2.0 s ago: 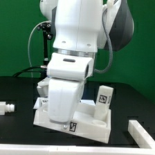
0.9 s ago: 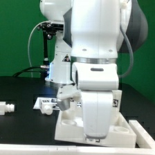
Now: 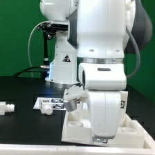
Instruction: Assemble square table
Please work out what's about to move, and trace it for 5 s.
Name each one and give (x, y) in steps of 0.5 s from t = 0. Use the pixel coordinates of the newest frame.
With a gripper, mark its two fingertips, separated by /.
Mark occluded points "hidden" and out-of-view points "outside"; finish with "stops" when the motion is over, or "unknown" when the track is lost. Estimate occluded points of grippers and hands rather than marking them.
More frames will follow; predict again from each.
white square tabletop: (101, 130) (105, 132) (107, 132) (106, 133) (104, 134) stops
gripper: (98, 141)/(97, 140) (102, 144)/(102, 143) (106, 146)/(105, 145) (105, 148)/(103, 140) (95, 124)/(99, 114) (95, 121)/(103, 112) (64, 87)/(78, 83) (61, 89)/(75, 85) (51, 89)/(68, 86) (51, 89)/(68, 86) (20, 91)/(39, 87)

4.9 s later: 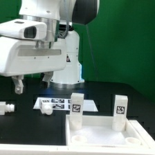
white table leg: (46, 107) (46, 107) (46, 107) (46, 107) (46, 107) (46, 107) (45, 106) (44, 106) (42, 106) (35, 109) (32, 111)
gripper: (22, 93)/(41, 89) (20, 92)/(40, 89) (30, 103)/(51, 99) (35, 103)/(56, 100) (36, 108)/(57, 104) (36, 110)/(53, 106) (46, 107)/(55, 105) (51, 107)/(55, 103) (50, 106)/(49, 102) (46, 107)/(40, 103) (44, 109)/(36, 106)

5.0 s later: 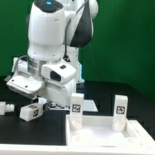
gripper: (44, 109)/(36, 106) (43, 109)/(35, 105) (44, 105)/(28, 97) (36, 84)/(24, 74) (30, 86)/(27, 76) (25, 94)/(31, 84) (25, 94)/(31, 84) (24, 94)/(34, 85) (21, 91)/(42, 87) (24, 92)/(48, 91) (18, 101)/(43, 103)

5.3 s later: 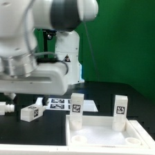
white table leg: (33, 112) (33, 112) (33, 112) (33, 112) (33, 112) (35, 112) (37, 105) (45, 96) (76, 88) (88, 90) (112, 91)
gripper: (19, 102)/(44, 103) (12, 104)/(34, 106) (18, 103)/(37, 108) (21, 105)/(40, 109) (25, 109)/(44, 114) (31, 111)/(39, 113) (29, 97)/(39, 98) (39, 93)/(50, 94) (62, 85)/(75, 85) (85, 82)/(100, 82) (102, 84)/(117, 83)

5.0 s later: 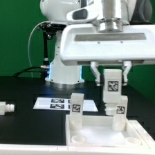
white table leg: (112, 91) (129, 105) (134, 111) (137, 117) (137, 120) (136, 122) (136, 126) (136, 126) (135, 125) (135, 125) (137, 125)
gripper: (102, 84)/(117, 83) (123, 102)/(137, 102) (126, 105)/(140, 105) (133, 110)/(147, 110) (131, 113)/(145, 113) (128, 115)/(141, 114) (129, 120)/(142, 120) (125, 120)/(145, 120) (120, 114)/(151, 114) (116, 118)/(149, 118) (127, 121)/(154, 121)

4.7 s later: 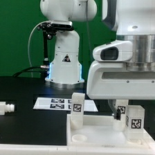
white table leg: (135, 125) (138, 125) (137, 125) (138, 126) (137, 126) stops
gripper: (122, 120)/outside (130, 121)/(151, 122) (131, 122)/(145, 124) (136, 121)/(143, 126) (127, 118)/(154, 124) (123, 120)/outside (125, 123)/(152, 123) (129, 124)/(144, 126) (128, 122)/(134, 126) (126, 121)/(147, 127) (123, 123)/outside

